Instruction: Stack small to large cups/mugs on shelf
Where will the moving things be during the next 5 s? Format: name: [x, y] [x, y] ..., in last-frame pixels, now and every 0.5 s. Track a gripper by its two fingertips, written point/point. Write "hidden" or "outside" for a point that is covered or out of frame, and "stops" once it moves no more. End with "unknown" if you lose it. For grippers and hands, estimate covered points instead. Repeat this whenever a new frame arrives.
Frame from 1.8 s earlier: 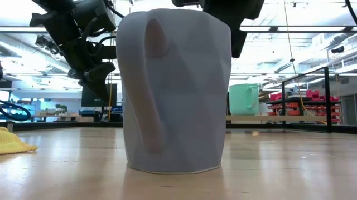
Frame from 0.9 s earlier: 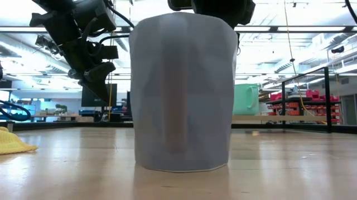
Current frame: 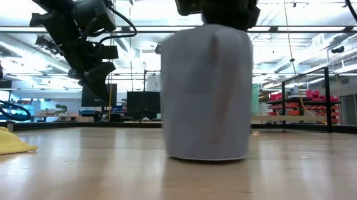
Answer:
gray faceted mug: [206, 93] [262, 77] [274, 52] [289, 65] [283, 74] [275, 80] [280, 89] [286, 98] [284, 99] stops
robot's left gripper: [107, 101]/[107, 101] [107, 101]/[107, 101] [106, 101]/[107, 101] [111, 99]/[112, 99] [119, 97]/[119, 97] [119, 99]/[119, 99] [118, 99]/[118, 99] [121, 97]/[122, 97] stops
robot's right gripper: [210, 73]/[210, 74] [256, 55]/[256, 55] [274, 35]/[274, 35] [289, 50]/[289, 50] [283, 62]/[283, 62] [272, 70]/[272, 70] [281, 81]/[281, 81] [281, 85]/[281, 85] [280, 86]/[281, 86] [276, 85]/[276, 85] [271, 68]/[272, 68]

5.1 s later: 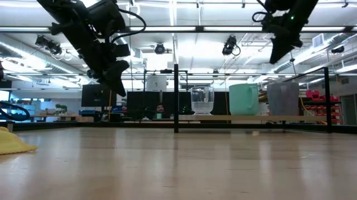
robot's right gripper: [271, 64]/[271, 64] [277, 67]/[277, 67] [275, 81]/[275, 81] [283, 84]/[283, 84] [294, 82]/[294, 82] [302, 81]/[302, 81] [300, 83]/[300, 83] [297, 83]/[297, 83] [281, 85]/[281, 85] [275, 88]/[275, 88] [272, 88]/[272, 88]

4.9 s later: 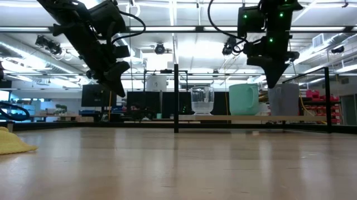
robot's right gripper: [271, 88]/[271, 88] [280, 89]/[280, 89] [290, 87]/[290, 87] [280, 79]/[280, 79] [277, 80]/[277, 80] [278, 86]/[278, 86] [273, 92]/[273, 92] [271, 91]/[271, 91] [275, 85]/[275, 85] [278, 58]/[279, 58] [273, 18]/[273, 19]

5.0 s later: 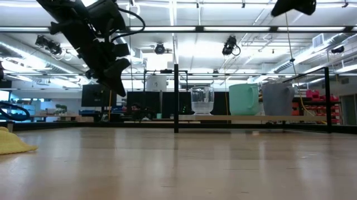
robot's left gripper: [124, 96]/[124, 96] [127, 92]/[128, 92] outside outside outside [71, 0]/outside [82, 27]/[81, 26] [83, 53]/[83, 52] stops
robot's right gripper: [273, 18]/[273, 19] outside outside outside outside outside outside outside [318, 8]/[316, 10] [319, 26]/[317, 27] [319, 26]/[317, 27]

